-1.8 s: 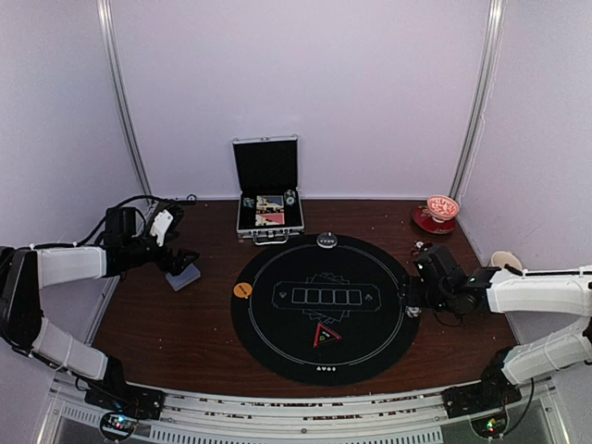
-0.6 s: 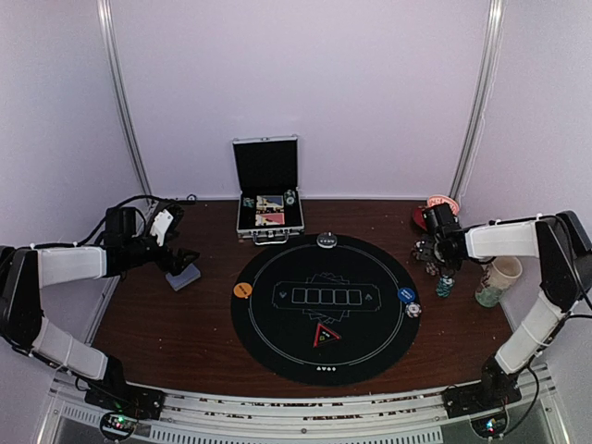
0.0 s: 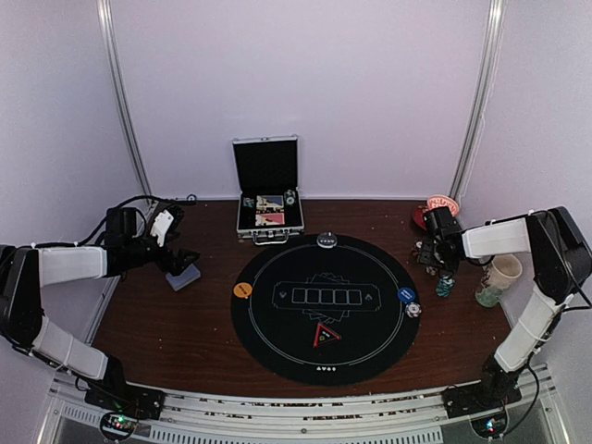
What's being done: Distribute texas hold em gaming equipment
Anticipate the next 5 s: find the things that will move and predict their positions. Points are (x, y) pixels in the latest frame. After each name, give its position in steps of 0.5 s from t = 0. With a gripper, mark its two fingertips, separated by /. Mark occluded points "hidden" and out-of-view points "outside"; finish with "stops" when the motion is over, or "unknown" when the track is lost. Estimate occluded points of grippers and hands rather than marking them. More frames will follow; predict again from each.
robot's right gripper: (426, 254)/(446, 260) (426, 256)/(443, 262) (426, 258)/(441, 262) (427, 258)/(440, 262) (430, 252)/(442, 256) (409, 246)/(422, 248) (356, 243)/(370, 242) (304, 249)/(319, 245) (279, 261)/(293, 256) (247, 296)/(259, 288) (236, 311)/(248, 303)

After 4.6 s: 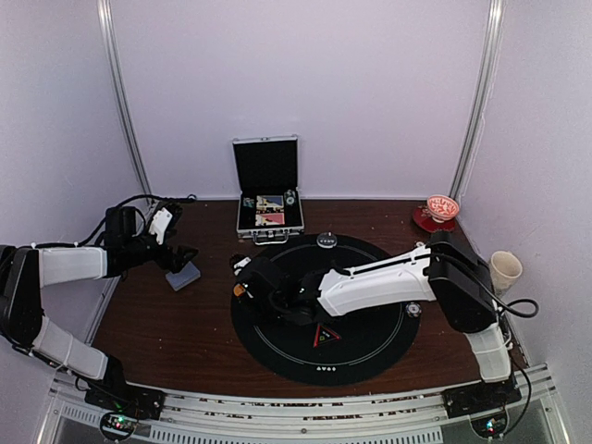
robot's right gripper: (242, 301)/(255, 293) (236, 313)/(248, 305) (233, 313)/(245, 305) (232, 310)/(247, 301) (233, 312)/(259, 297) (310, 246)/(343, 239) (395, 249)/(425, 251) (418, 251)/(447, 257) (428, 252)/(454, 260) (428, 253)/(453, 261) (425, 258)/(447, 265)

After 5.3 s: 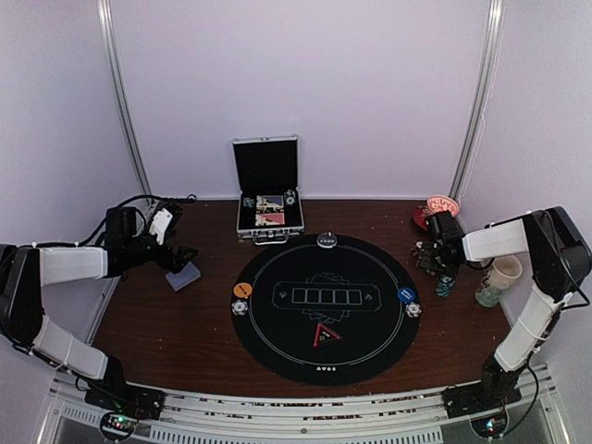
robot's right gripper: (424, 258)/(444, 265) (424, 258)/(442, 264) (425, 260)/(442, 264) (426, 260)/(440, 264) (427, 260)/(439, 264) (428, 253)/(440, 257) (409, 246)/(422, 249) (365, 224)/(378, 225) (348, 234)/(360, 233) (341, 237)/(353, 237) (338, 237)/(350, 237)

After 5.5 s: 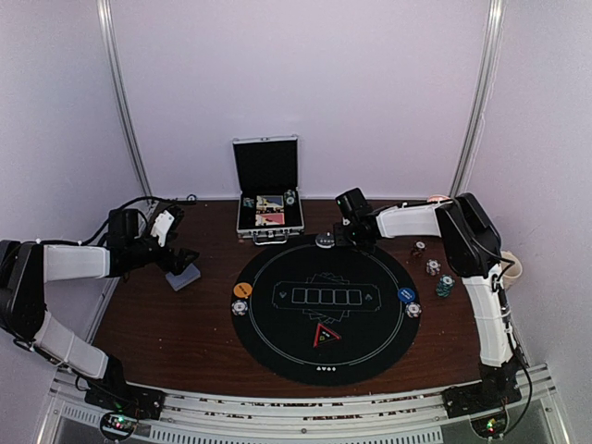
robot's right gripper: (336, 237)/(351, 237) (343, 230)/(363, 229) (391, 235)/(419, 237) (421, 254)/(450, 259) (433, 272)/(458, 277) (437, 274)/(457, 279) (436, 275)/(454, 280) (439, 278)/(452, 283) (440, 276)/(452, 280) (417, 270)/(430, 272) (402, 304)/(416, 306)

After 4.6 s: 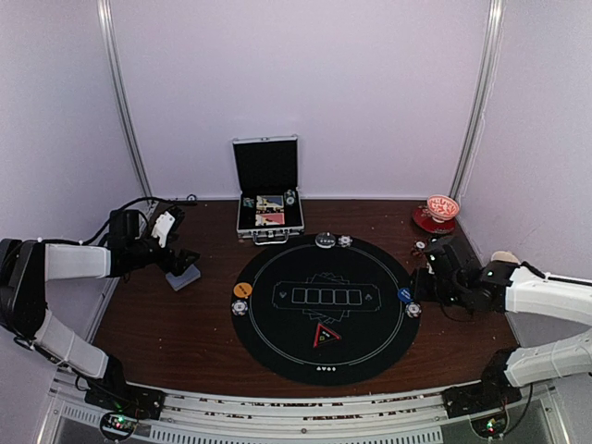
robot's right gripper: (408, 282)/(422, 284) (402, 309)/(415, 310) (403, 321)/(417, 323) (404, 321)/(418, 323) (397, 318)/(420, 320) (406, 260)/(441, 269) (435, 263)/(465, 272) (437, 272)/(461, 280) (437, 276)/(455, 282) (438, 278)/(452, 283) (436, 280)/(451, 284)

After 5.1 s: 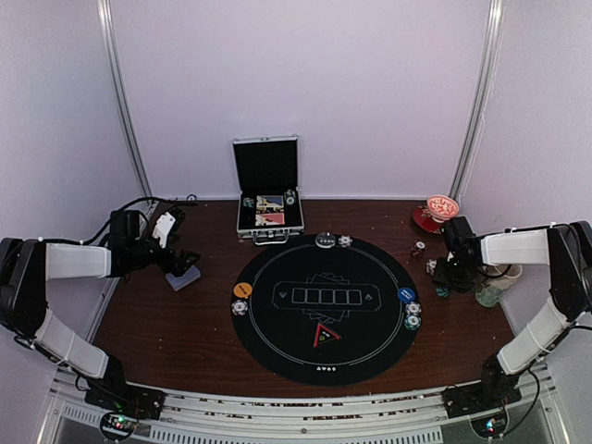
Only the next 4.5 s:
green poker chips: (444, 287) (444, 285) hidden hidden hidden hidden hidden hidden (244, 320) (244, 320)
robot's right gripper: (436, 280)/(451, 284) (438, 280)/(450, 284) (409, 259)/(423, 261) (303, 278)/(317, 276) (247, 311)/(261, 306) (238, 319)/(251, 315) (233, 322)/(251, 314) (240, 311)/(269, 300) (377, 268)/(409, 269) (418, 279)/(447, 284)

